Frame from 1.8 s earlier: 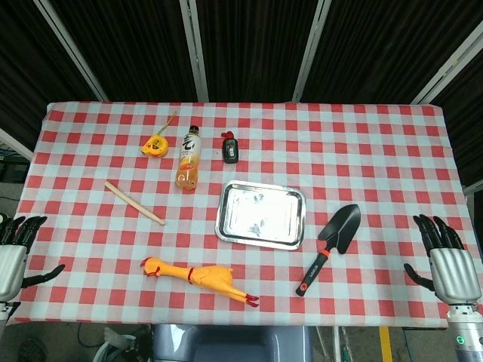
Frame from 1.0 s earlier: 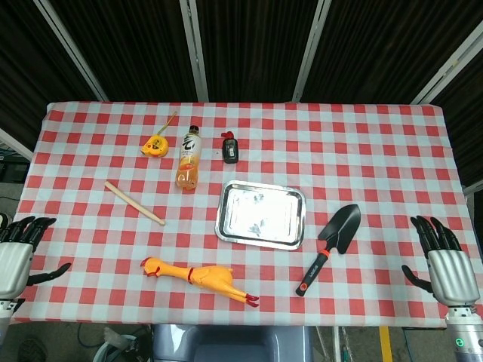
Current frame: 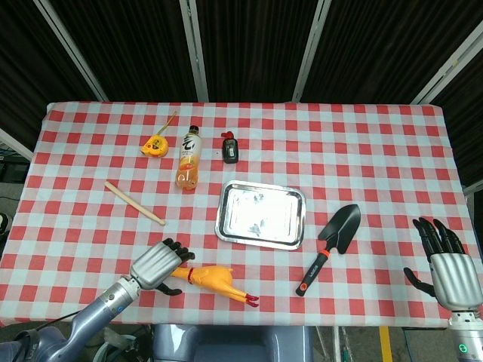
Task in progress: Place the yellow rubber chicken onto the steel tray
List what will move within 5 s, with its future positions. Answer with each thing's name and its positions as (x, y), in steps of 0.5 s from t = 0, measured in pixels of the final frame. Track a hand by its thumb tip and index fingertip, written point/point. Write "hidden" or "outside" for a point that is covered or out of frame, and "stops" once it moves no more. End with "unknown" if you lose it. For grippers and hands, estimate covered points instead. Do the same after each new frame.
yellow rubber chicken: (202, 278) (203, 277) (205, 274) (205, 257) (214, 223) (243, 212) (265, 213) (276, 215) (278, 215) stops
left robot hand: (181, 291)/(194, 256) (194, 287)/(203, 260) (203, 283)/(209, 260) (205, 265)/(210, 242) (214, 232)/(220, 208) (244, 221)/(252, 195) (265, 221)/(273, 195) (275, 224)/(284, 198) (277, 224)/(285, 199) (278, 225)/(286, 200) (278, 228)/(286, 203)
right robot hand: (405, 268)/(414, 220) (408, 270)/(418, 221) (408, 270)/(417, 221) (387, 266)/(393, 214) (345, 260)/(343, 205) (312, 250)/(307, 195) (303, 236)/(302, 183) (297, 233)/(296, 187) (298, 236)/(295, 195) (298, 235)/(294, 201) (298, 230)/(294, 204)

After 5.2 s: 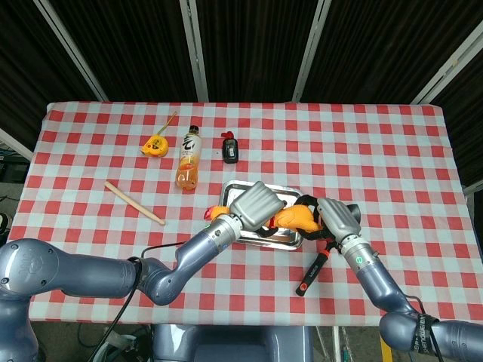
yellow rubber chicken: (279, 219) (278, 219) (272, 213) (275, 213) (280, 215) (280, 216) (280, 216) (277, 216) (264, 218) (250, 212) (254, 214)
left robot hand: (278, 228)/(286, 204) (276, 228)/(285, 204) (272, 222)/(280, 198) (275, 222)/(283, 198) (279, 224)/(287, 200) (280, 224)/(288, 200) (279, 225)/(287, 201) (276, 224)/(284, 201) (265, 227)/(272, 204) (251, 221)/(254, 198) (253, 227)/(261, 196)
right robot hand: (298, 229)/(294, 204) (297, 230)/(294, 204) (306, 230)/(297, 194) (300, 244)/(294, 195) (298, 237)/(294, 192) (299, 230)/(296, 199) (299, 228)/(297, 201) (301, 245)/(295, 196) (317, 245)/(316, 189) (340, 235)/(343, 179) (348, 232)/(354, 175)

